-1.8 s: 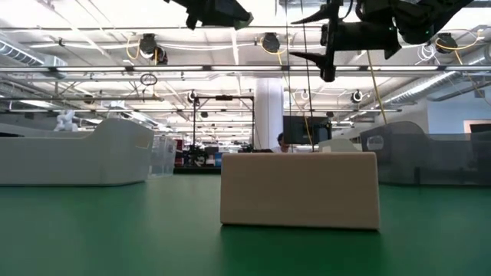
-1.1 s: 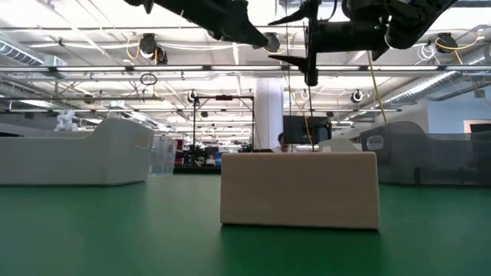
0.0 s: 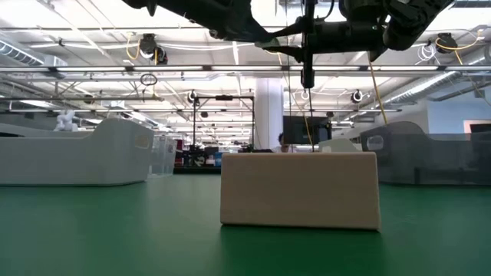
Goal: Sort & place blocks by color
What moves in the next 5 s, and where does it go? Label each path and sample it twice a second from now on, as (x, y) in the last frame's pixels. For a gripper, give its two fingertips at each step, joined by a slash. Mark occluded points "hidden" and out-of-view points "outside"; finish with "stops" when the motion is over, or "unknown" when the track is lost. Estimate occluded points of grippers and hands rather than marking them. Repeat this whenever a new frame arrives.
green block: (267, 41) (310, 59) (369, 81) (416, 107) (430, 172) stops
robot's left gripper: (263, 40)/(270, 39) (247, 63)/(256, 63) (249, 111)/(260, 108) (247, 142)/(260, 137) (253, 143)/(265, 139) (255, 139)/(268, 128) (257, 122)/(271, 113) (256, 130)/(270, 119) (254, 154)/(268, 147) (251, 173)/(267, 168) (246, 179)/(262, 175)
robot's right gripper: (263, 39)/(263, 43) (289, 59)/(290, 63) (365, 77)/(368, 81) (410, 105)/(415, 110) (406, 103)/(424, 121) (403, 101)/(423, 120) (367, 78)/(384, 104) (339, 48)/(350, 79) (335, 44)/(346, 75) stops

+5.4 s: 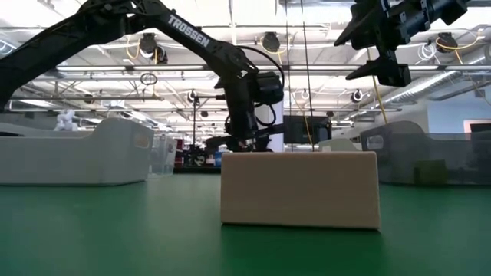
robot's left gripper: (246, 179)/(257, 176) (242, 178)/(251, 176) (250, 119)/(257, 118) (260, 61)/(260, 60) (231, 39)/(231, 39) (259, 11)/(259, 11) (265, 9)/(265, 8) (257, 9)/(258, 9) (224, 21)/(225, 21) (217, 26)/(218, 25) (219, 26)/(219, 26)
robot's right gripper: (335, 44)/(346, 75) (335, 44)/(346, 75) (336, 44)/(346, 75) (334, 41)/(344, 73) (334, 41)/(344, 73) (334, 41)/(344, 73) (334, 41)/(343, 73) (316, 33)/(324, 64) (281, 33)/(284, 61) (287, 109)/(296, 124) (309, 143)/(315, 143)

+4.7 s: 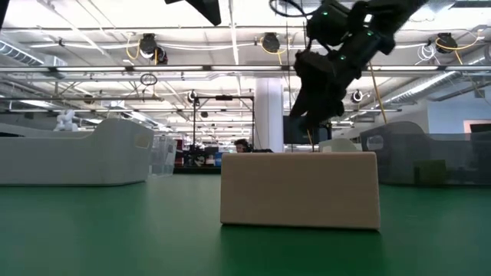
blue arch block: hidden hidden hidden hidden hidden hidden hidden (311, 114) (280, 29) (285, 19) (293, 13)
robot's left gripper: (218, 26)/(219, 26) (219, 24)/(220, 23) (219, 17)/(220, 17) (219, 17)/(220, 17) (220, 16)/(220, 16) (220, 16)/(220, 16) (220, 16)/(220, 16) (221, 13)/(221, 13) (262, 13)/(262, 13) outside (287, 6)/(288, 5)
robot's right gripper: (290, 120)/(298, 130) (313, 160)/(317, 157) (321, 171)/(320, 166) (321, 170)/(314, 164) (327, 179)/(318, 173) (327, 185)/(317, 181) (322, 184)/(317, 182) (296, 114)/(297, 116) (272, 5)/(272, 14) (280, 3)/(279, 12) outside/(284, 3)

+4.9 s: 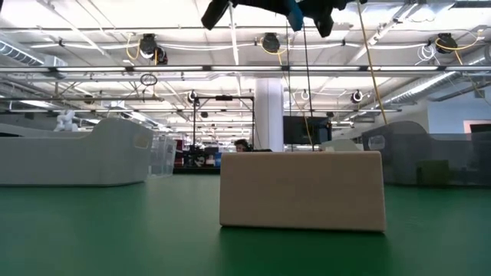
blue arch block: (293, 14) (294, 11) (296, 8) (300, 4) (303, 1) hidden hidden hidden hidden (203, 18) (127, 52)
robot's left gripper: (288, 8)/(289, 7) (287, 13)/(288, 12) (292, 5)/(292, 5) (293, 4)/(293, 3) outside outside outside outside outside (233, 17)/(243, 2) (101, 81)/(112, 79)
robot's right gripper: outside/(284, 5) outside/(284, 4) outside outside outside outside outside outside outside outside (288, 18)/(286, 51)

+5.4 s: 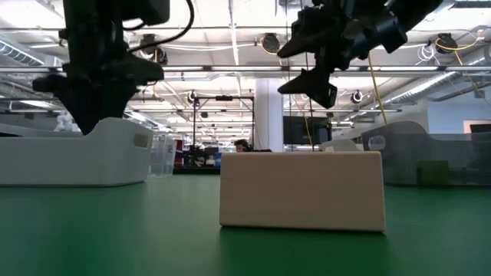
small plain wooden block: hidden hidden hidden hidden hidden (269, 134) hidden hidden hidden hidden (199, 35)
robot's left gripper: (96, 143)/(110, 142) (78, 145)/(108, 143) (145, 61)/(166, 42) (167, 25)/(181, 2) (167, 24)/(179, 2) (179, 26)/(189, 9) outside outside outside outside (204, 32)/(206, 29)
robot's right gripper: (277, 57)/(278, 89) (265, 64)/(271, 93) (268, 98)/(283, 121) (260, 164)/(281, 171) (280, 190)/(286, 192) (265, 117)/(268, 119) (234, 10)/(235, 13) outside outside outside/(243, 8) (263, 65)/(270, 76)

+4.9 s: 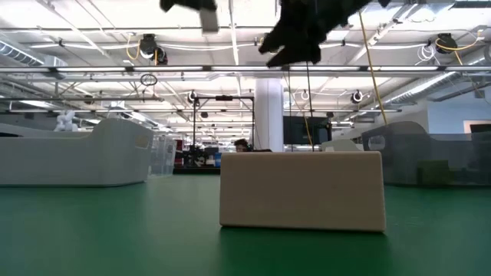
small plain wooden block: (209, 20) (159, 95) hidden hidden hidden hidden hidden hidden hidden hidden hidden
small blue block: hidden hidden hidden hidden hidden hidden hidden (260, 130) (262, 77) (256, 46) (252, 36)
robot's left gripper: (215, 13)/(216, 10) (165, 93)/(168, 92) (142, 139)/(146, 139) (138, 140)/(149, 141) (144, 135)/(160, 133) (147, 134)/(164, 131) (150, 134)/(166, 130) (162, 129)/(178, 123) (231, 63)/(239, 38) (238, 46)/(245, 18) (248, 42)/(254, 13)
robot's right gripper: (259, 52)/(267, 65) (271, 92)/(278, 104) (274, 97)/(279, 106) (270, 129)/(275, 134) (257, 150)/(258, 152) (262, 182)/(260, 180) (262, 188)/(262, 188) (253, 126)/(254, 130) (256, 73)/(257, 77) (252, 40)/(252, 46) (248, 31)/(249, 37)

